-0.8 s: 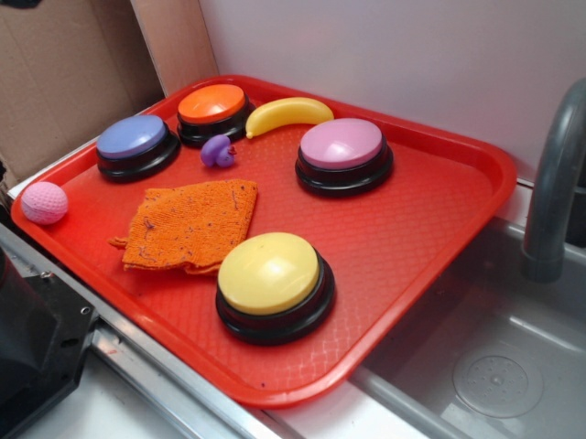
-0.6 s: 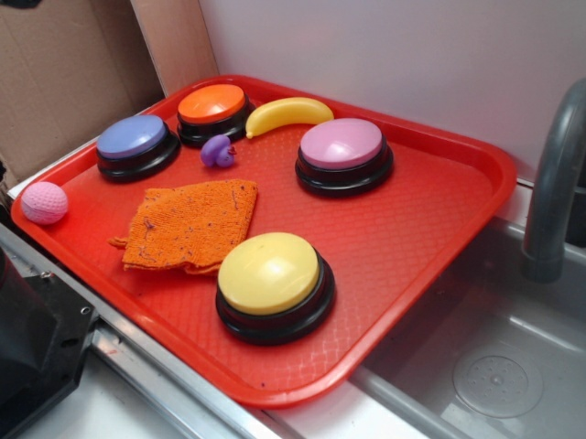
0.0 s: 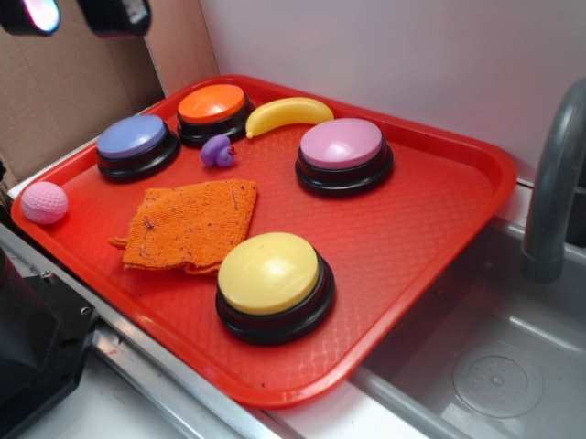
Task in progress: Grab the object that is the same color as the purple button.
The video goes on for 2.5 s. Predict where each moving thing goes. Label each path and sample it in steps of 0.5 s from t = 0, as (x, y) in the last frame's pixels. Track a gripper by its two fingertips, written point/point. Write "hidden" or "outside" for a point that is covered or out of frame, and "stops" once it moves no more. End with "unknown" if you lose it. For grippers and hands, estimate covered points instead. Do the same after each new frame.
small purple rubber duck: (218, 151) (218, 151) (215, 150) (216, 149) (216, 151) (184, 99)
robot's right gripper: (55, 39)/(126, 39) (139, 98)/(211, 79) (179, 156)/(240, 139) (190, 167)/(247, 150) (196, 166)/(241, 152) (163, 89)/(215, 86)

